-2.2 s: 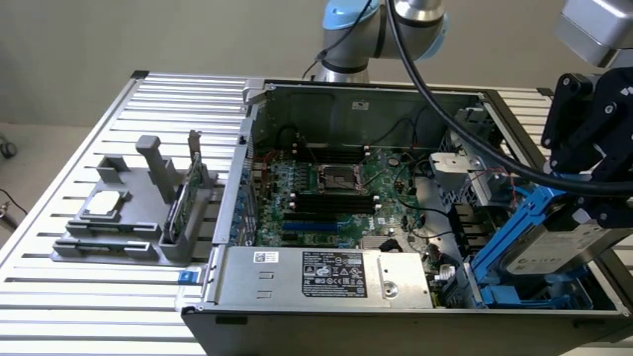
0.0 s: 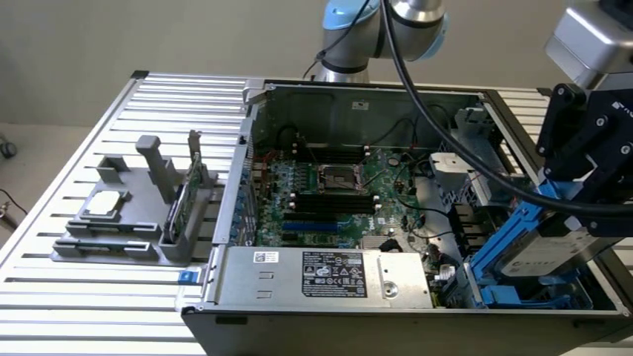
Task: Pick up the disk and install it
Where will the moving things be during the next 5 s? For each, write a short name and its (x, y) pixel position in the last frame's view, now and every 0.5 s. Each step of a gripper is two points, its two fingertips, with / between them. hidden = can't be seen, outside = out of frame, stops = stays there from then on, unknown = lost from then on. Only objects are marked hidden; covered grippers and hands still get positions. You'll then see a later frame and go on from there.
hard disk in blue caddy: (538, 247) (526, 264) (516, 275) (512, 279) stops
gripper: (539, 206)/(552, 229) (539, 206)/(554, 231) (538, 203)/(556, 235) (543, 203)/(562, 234) (552, 203)/(571, 235) (556, 205)/(573, 233) (563, 215)/(568, 225) (560, 220)/(565, 229) (555, 226)/(561, 235) (549, 229)/(555, 238) (543, 231)/(548, 239)

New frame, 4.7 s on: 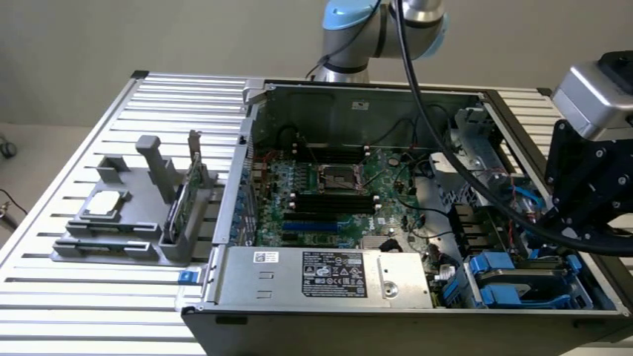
gripper: (547, 229)/(552, 238) (542, 232)/(547, 241) (538, 237)/(543, 246) (534, 242)/(539, 250) (530, 246)/(535, 254) (527, 250)/(532, 258) (523, 254)/(528, 262) (520, 258)/(524, 266) stops

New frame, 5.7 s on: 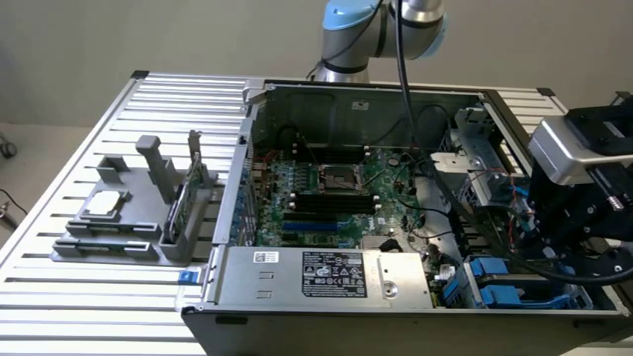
gripper: (531, 246)/(536, 255) (535, 242)/(540, 251) (535, 242)/(540, 251) (535, 242)/(540, 251) (535, 242)/(540, 251) (535, 242)/(540, 251) (536, 242)/(540, 250) (538, 242)/(541, 250) (537, 240)/(540, 249) (537, 235)/(540, 243) (540, 229)/(541, 237)

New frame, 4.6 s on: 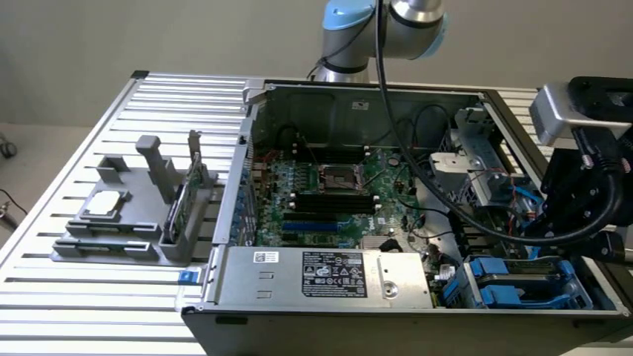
gripper: (538, 233)/(540, 242) (540, 228)/(542, 236) (543, 222)/(544, 231) (545, 220)/(546, 228) (547, 220)/(547, 228) (549, 221)/(548, 228) (551, 221)/(550, 229) (553, 222)/(551, 229) (555, 224)/(552, 230) stops

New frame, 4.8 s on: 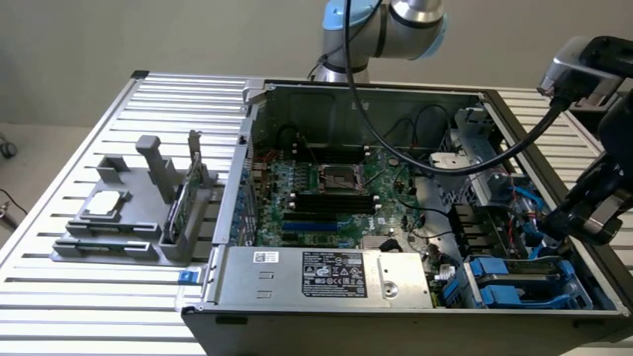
gripper: (557, 225)/(554, 231) (558, 226)/(554, 232) (559, 226)/(554, 232) (560, 227)/(555, 232) (561, 228)/(556, 233) (562, 229)/(556, 233) (563, 229)/(557, 234) (568, 229)/(561, 234) (574, 231)/(568, 235) stops

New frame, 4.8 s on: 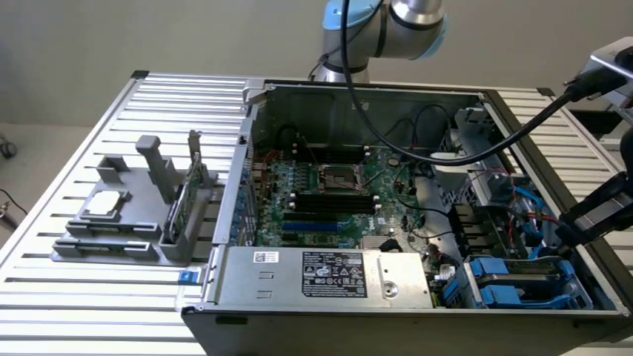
gripper: (577, 233)/(570, 237) (578, 234)/(571, 238) (579, 236)/(572, 239) (582, 237)/(571, 241) (587, 238)/(570, 243) (589, 241)/(572, 245) (591, 240)/(573, 243) (592, 236)/(573, 239) (594, 232)/(575, 234) (592, 227)/(573, 229) (592, 225)/(573, 226)

